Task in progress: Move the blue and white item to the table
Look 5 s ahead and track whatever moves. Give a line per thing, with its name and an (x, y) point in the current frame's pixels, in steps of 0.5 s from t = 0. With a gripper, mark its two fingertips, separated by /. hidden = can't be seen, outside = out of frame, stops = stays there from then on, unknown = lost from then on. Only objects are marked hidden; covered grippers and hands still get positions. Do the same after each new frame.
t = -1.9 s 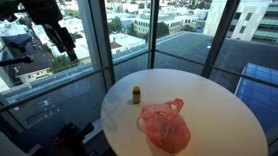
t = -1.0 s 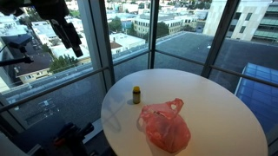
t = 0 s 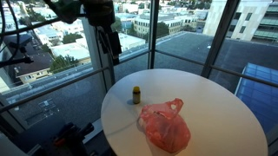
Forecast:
gripper: (115, 65)/(106, 54) (128, 81)/(120, 67) (128, 81)/(120, 68) (134, 85)/(126, 72) (146, 94)/(137, 81) (157, 104)/(146, 91) (166, 111)/(155, 98) (166, 116)/(156, 102) (163, 121)/(153, 106) (159, 132)/(150, 115) (156, 142)/(149, 122)

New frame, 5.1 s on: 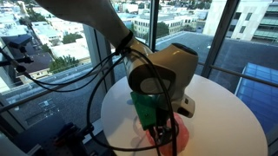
gripper: (156, 142)/(149, 122) (158, 141)/(150, 121) (162, 138)/(153, 120) (166, 131)/(157, 115) (163, 129)/(154, 114) (164, 131)/(155, 116) (170, 134)/(161, 118) stops

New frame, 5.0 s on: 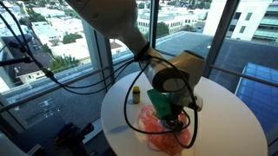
blue and white box: (168, 125) (168, 125) (169, 126) (171, 128) (173, 129) (174, 130) (175, 130) (177, 131) (177, 130) (176, 128) (173, 124)
red plastic bag: (165, 129) (166, 130) (167, 130) (168, 131) (169, 132) (170, 132) (171, 133) stops
gripper: (169, 135)/(161, 119) (169, 137)/(161, 120) (169, 139)/(163, 122) (172, 142)/(165, 124) (174, 144)/(167, 125) (176, 144)/(169, 125) (177, 144)/(170, 125) (179, 144)/(172, 126) (177, 142)/(173, 130) (177, 139)/(173, 130) (177, 130)/(174, 121)

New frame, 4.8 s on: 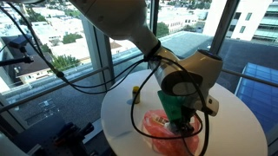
blue and white box: (175, 126) (169, 120) (162, 116) (153, 112) (147, 109) (141, 107) (140, 107) (139, 110) stops
gripper: (177, 134)/(174, 125) (175, 125)/(172, 117) (165, 119)/(162, 111) (156, 116)/(153, 108) (151, 112)/(146, 106) (145, 108)/(140, 103) (145, 109)/(140, 104) (141, 111)/(137, 106) (143, 113)/(137, 108) (145, 110)/(135, 101) (146, 109)/(136, 98)

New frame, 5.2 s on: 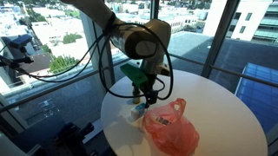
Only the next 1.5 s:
gripper: (146, 108)/(136, 96) (148, 95)/(138, 83) (144, 82)/(134, 71) (144, 82)/(134, 72)

